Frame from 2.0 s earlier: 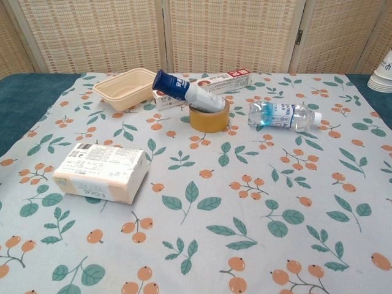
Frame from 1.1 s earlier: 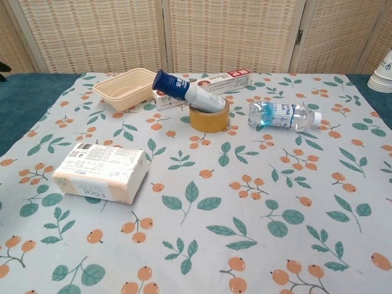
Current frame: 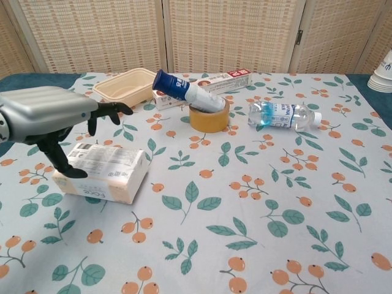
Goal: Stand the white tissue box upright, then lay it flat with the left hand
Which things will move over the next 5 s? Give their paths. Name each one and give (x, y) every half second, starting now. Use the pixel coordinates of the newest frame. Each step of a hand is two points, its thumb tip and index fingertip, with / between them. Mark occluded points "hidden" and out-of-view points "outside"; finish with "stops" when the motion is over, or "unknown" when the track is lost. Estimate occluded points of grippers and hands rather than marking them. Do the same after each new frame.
white and peach tissue pack: (101, 173) (101, 173) (101, 173) (101, 173) (101, 173) (101, 173) (101, 173) (102, 172) (115, 154) (150, 105) (145, 102)
left robot hand: (86, 175)/(132, 113) (102, 185)/(142, 126) (110, 187)/(154, 129) (110, 187)/(155, 130) (107, 185)/(153, 131) (104, 190)/(150, 139) (105, 193)/(148, 145) (108, 194)/(146, 151) (124, 167)/(148, 129) (157, 103)/(155, 62) (147, 95)/(137, 61)

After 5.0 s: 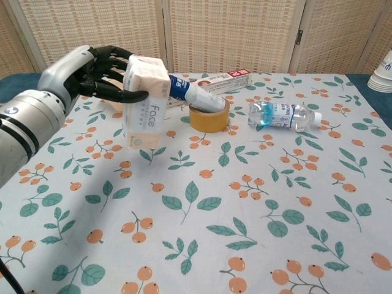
white and peach tissue pack: (146, 101) (139, 116) (138, 134) (135, 136) (132, 137) stops
left robot hand: (148, 94)/(138, 59) (139, 111)/(128, 77) (139, 130)/(126, 93) (137, 136)/(116, 84) (102, 119)/(84, 59) (72, 96)/(63, 26) (69, 119)/(89, 55) (110, 130)/(139, 69) (132, 135)/(155, 75) (135, 137)/(156, 79) (130, 138)/(153, 82)

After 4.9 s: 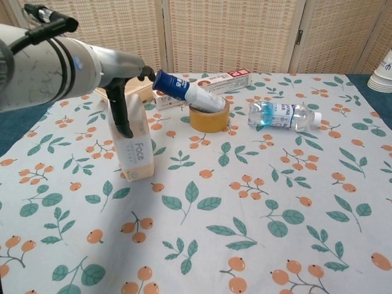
white and peach tissue pack: (131, 137) (131, 137) (130, 139) (131, 138) (146, 111) (163, 78) (148, 107) (139, 132) (137, 146) (138, 151) (129, 161)
left robot hand: (131, 137)/(153, 81) (127, 142)/(151, 86) (126, 143)/(148, 95) (128, 140)/(144, 108) (141, 113)/(151, 78) (148, 80)/(148, 45) (130, 112)/(131, 77) (119, 141)/(120, 107) (118, 154)/(119, 121) (118, 165)/(116, 108) (111, 150)/(106, 84)

